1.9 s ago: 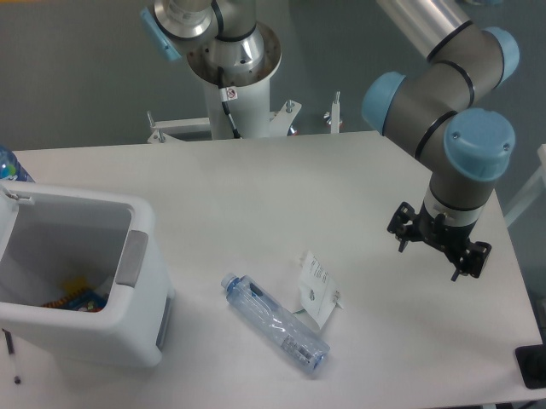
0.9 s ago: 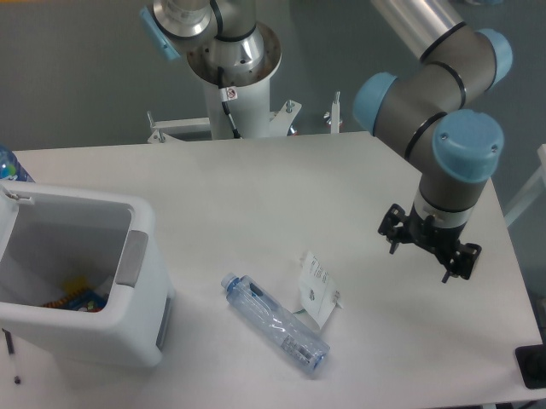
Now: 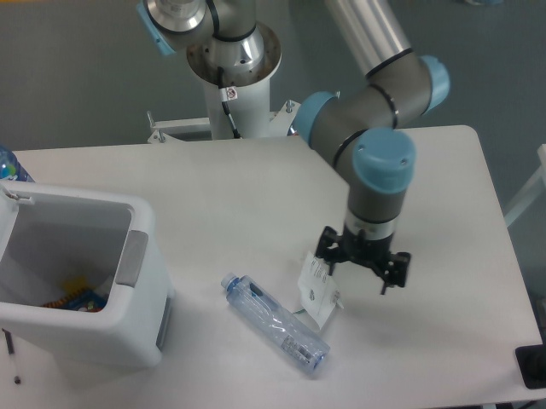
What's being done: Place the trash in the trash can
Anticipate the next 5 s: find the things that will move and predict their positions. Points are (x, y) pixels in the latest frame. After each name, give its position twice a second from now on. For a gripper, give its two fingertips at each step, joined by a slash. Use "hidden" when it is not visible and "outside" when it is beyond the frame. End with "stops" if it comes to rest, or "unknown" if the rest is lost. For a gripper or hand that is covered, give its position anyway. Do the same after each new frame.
white paper wrapper: (317, 291) (317, 291) (317, 291) (318, 299) (320, 299) (327, 292) (315, 296) (302, 301) (247, 291) (171, 274) (95, 257)
gripper: (386, 289)/(337, 272) (336, 290)/(293, 272) (328, 297)/(286, 278) (308, 293)/(307, 292) (311, 289)/(311, 289) (341, 276)/(341, 276) (336, 281)/(336, 281) (319, 287)/(319, 287) (275, 272)/(275, 272) (198, 255)/(198, 255) (106, 223)/(106, 223)

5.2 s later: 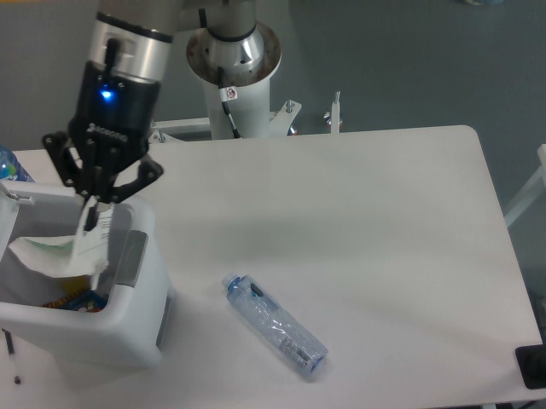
white paper wrapper: (69, 251) (81, 268) (92, 284) stops
gripper: (87, 224)/(82, 222) (105, 246)/(43, 222) (189, 281)/(123, 268) (263, 303)/(201, 298) (308, 314)/(255, 318) (334, 328)/(285, 339) (339, 339)/(294, 359) (334, 346)/(291, 368) (324, 346)/(283, 368) (313, 351)/(283, 368) (308, 351)/(286, 362)

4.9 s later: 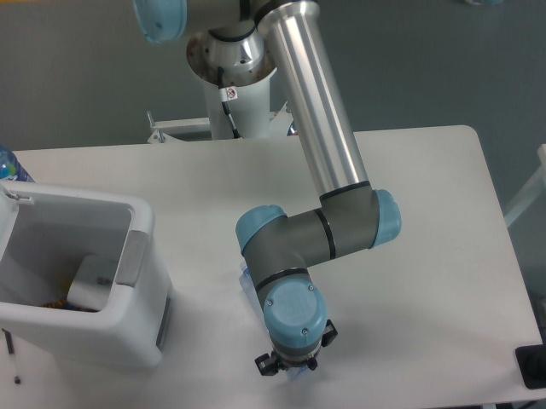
clear plastic bottle: (271, 323) (278, 314) (289, 316) (295, 325) (289, 329) (259, 314) (159, 290) (61, 290) (24, 288) (36, 284) (63, 279)
gripper: (308, 351)/(286, 363) (309, 345)/(287, 356) (324, 346)/(302, 357) (340, 357)/(316, 368) (332, 360)/(304, 367) (302, 346)/(265, 346) (195, 312)/(149, 303) (69, 320)/(21, 305) (23, 320)/outside (32, 315)/outside (66, 316)/(9, 290)

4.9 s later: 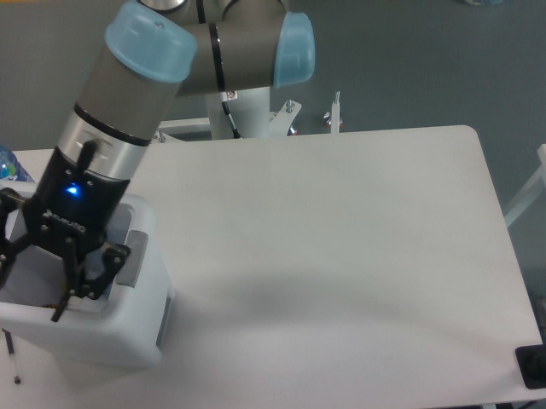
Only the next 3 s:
clear plastic bottle: (60, 277) (73, 288) (64, 291) (55, 292) stops
gripper: (50, 313)/outside (156, 320)/(95, 297) (296, 313)/(224, 294) (392, 301)/(323, 287) (442, 305)/(379, 294) (460, 288)/(400, 275) (467, 287)/(411, 266)

